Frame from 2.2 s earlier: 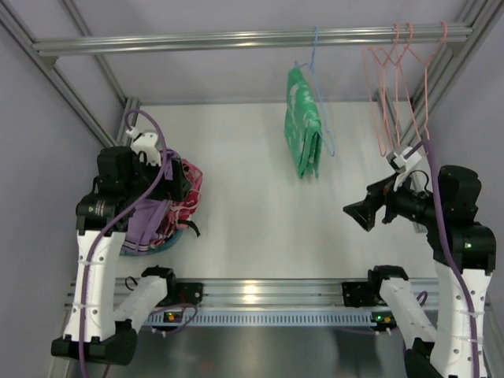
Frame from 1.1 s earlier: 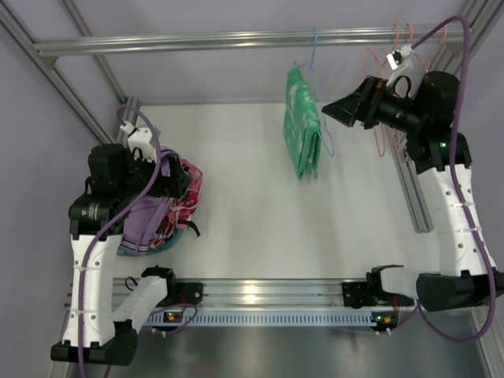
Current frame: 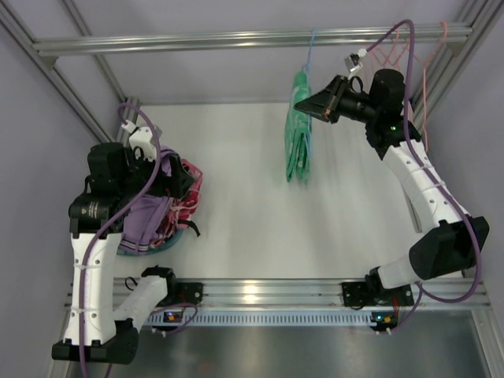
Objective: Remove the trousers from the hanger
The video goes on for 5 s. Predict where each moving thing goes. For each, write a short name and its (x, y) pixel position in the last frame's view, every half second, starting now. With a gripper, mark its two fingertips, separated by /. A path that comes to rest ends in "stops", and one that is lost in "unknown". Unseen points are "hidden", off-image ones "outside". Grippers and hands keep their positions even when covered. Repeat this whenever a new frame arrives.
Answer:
green patterned trousers: (298, 128) (293, 127) (296, 115) (297, 115) (299, 125) (305, 122) (309, 116) (306, 117) (302, 118) (296, 121) (294, 124)
blue wire hanger: (307, 96) (304, 94) (308, 81) (309, 83) (312, 93) (317, 87) (318, 79) (317, 80) (315, 82) (313, 85) (311, 87)
robot's left gripper: (165, 173)/(193, 180) (167, 173)/(194, 182) (168, 177)/(195, 184) (169, 173)/(196, 183) (193, 156)/(216, 173) (257, 161)/(275, 188) (274, 146)/(298, 168) (275, 137)/(301, 156) (265, 134)/(291, 151) (254, 135)/(281, 152) (247, 139)/(274, 155)
robot's right gripper: (294, 106)/(294, 106) (293, 102)/(293, 102) (295, 88)/(295, 88) (296, 95)/(296, 95) (300, 107)/(300, 107) (302, 96)/(302, 96) (300, 89)/(300, 89) (300, 89)/(300, 89) (299, 91)/(299, 91) (298, 93)/(298, 93) (296, 96)/(296, 96)

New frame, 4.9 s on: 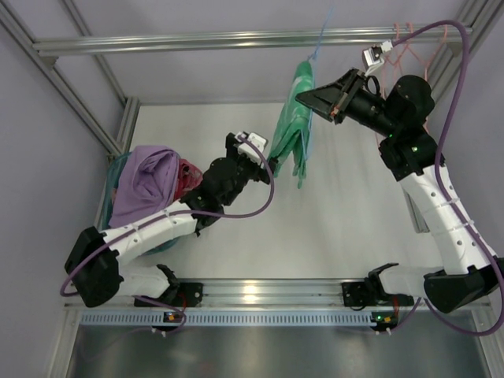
green patterned trousers: (294, 124) (298, 124) (297, 128) (294, 123) (284, 118) (265, 116) (227, 83) (85, 71) (53, 193) (77, 202) (91, 199)
blue wire hanger: (311, 87) (310, 90) (306, 93) (305, 90) (304, 105) (299, 127) (296, 149) stops
robot's left gripper: (250, 139)/(277, 155) (250, 139)/(276, 155) (267, 125)/(293, 141) (268, 118)/(294, 132) (281, 115)/(282, 115) (258, 77)/(260, 77) (207, 27)/(209, 26) (38, 43)/(40, 42) outside (42, 180)/(44, 179) (40, 166)/(43, 165)
robot's right gripper: (297, 96)/(297, 96) (294, 98)/(294, 98) (289, 101)/(289, 101) (288, 101)/(288, 101) (290, 113)/(290, 113) (292, 146)/(292, 146) (293, 170)/(293, 170) (296, 172)/(296, 172) stops

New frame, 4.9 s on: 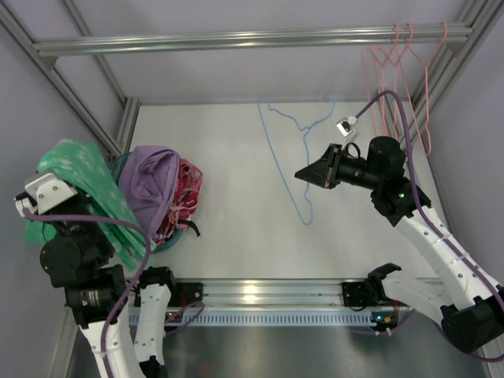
green patterned trousers: (87, 201) (124, 185) (140, 183) (149, 191) stops
blue wire hanger: (294, 151) (294, 151) (295, 146) (301, 142) (315, 128) (331, 93) (350, 82) (353, 86) stops
robot's left gripper: (40, 169)/(43, 168) (89, 144)/(91, 143) (130, 155)/(132, 154) (122, 161)/(149, 157) (119, 157)/(155, 155) (126, 155)/(160, 153) (122, 156)/(157, 154) (123, 155)/(158, 154) (124, 158)/(158, 158) (142, 161)/(173, 167) (158, 157)/(187, 168)
robot's right gripper: (296, 173)/(296, 173) (297, 173)/(297, 173) (298, 170)/(298, 170) (299, 167)/(299, 167) (315, 158)/(315, 158) (323, 114)/(323, 114) (343, 101)/(343, 101) (344, 110)/(347, 110) (342, 116)/(369, 116) (347, 176)/(375, 165) (342, 202)/(367, 186)

